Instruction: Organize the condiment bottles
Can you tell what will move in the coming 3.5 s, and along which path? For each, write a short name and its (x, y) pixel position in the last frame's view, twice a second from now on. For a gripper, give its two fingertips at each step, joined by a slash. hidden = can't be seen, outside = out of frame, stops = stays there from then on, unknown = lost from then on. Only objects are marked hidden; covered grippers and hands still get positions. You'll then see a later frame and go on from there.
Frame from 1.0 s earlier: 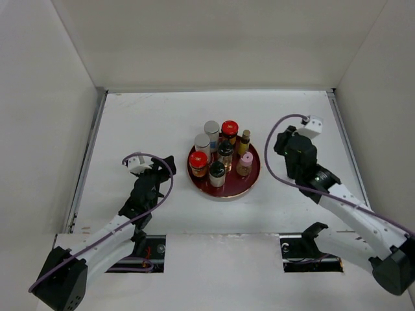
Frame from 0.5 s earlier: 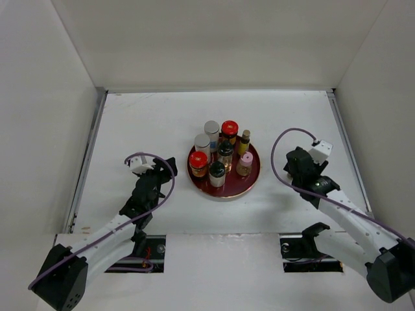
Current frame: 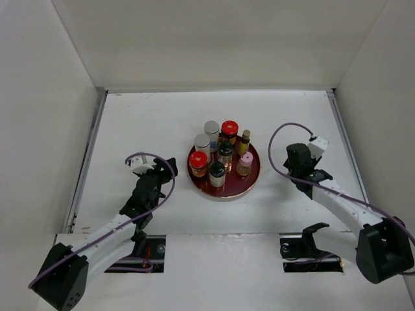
small black-capped spice jar: hidden (278, 169) (245, 176) (236, 178) stops
robot's left gripper: (160, 163)/(173, 158) (160, 164)/(174, 159) (158, 165)/(177, 157) (155, 167)/(174, 159) (153, 165)/(173, 156) (154, 160)/(175, 150) (152, 158)/(174, 148) (151, 158)/(173, 148)
robot's right gripper: (292, 159)/(302, 165) (278, 159)/(287, 162) (238, 170)/(247, 170) (231, 171)/(241, 170) (225, 170)/(243, 167) (252, 140)/(273, 142) (269, 147)/(289, 154) (269, 148)/(288, 155)

